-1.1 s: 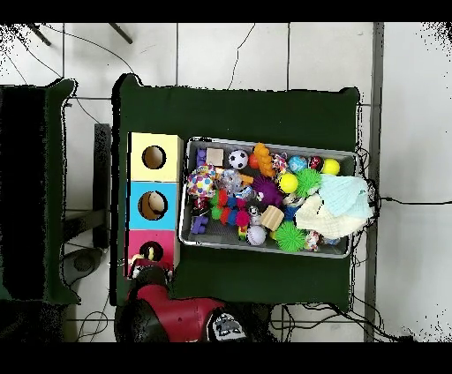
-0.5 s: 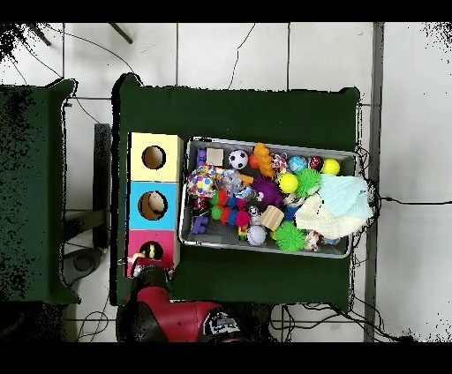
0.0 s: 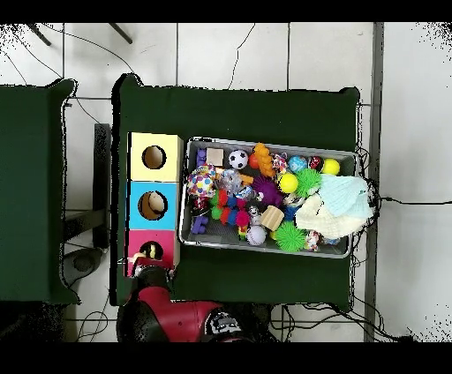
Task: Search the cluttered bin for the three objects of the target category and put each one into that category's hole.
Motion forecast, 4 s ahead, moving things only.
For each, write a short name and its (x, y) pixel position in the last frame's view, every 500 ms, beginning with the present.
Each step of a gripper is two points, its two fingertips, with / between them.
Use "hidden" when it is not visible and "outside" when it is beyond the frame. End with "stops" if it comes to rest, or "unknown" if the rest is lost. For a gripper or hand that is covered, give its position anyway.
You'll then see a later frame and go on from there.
gripper: (156, 245)/(156, 245) (151, 241)/(160, 242) (151, 241)/(160, 242) (162, 243)/(162, 243) (162, 246)/(162, 246) (163, 250)/(163, 250) (174, 245)/(174, 245) (178, 246)/(178, 246) (184, 250)/(184, 250)

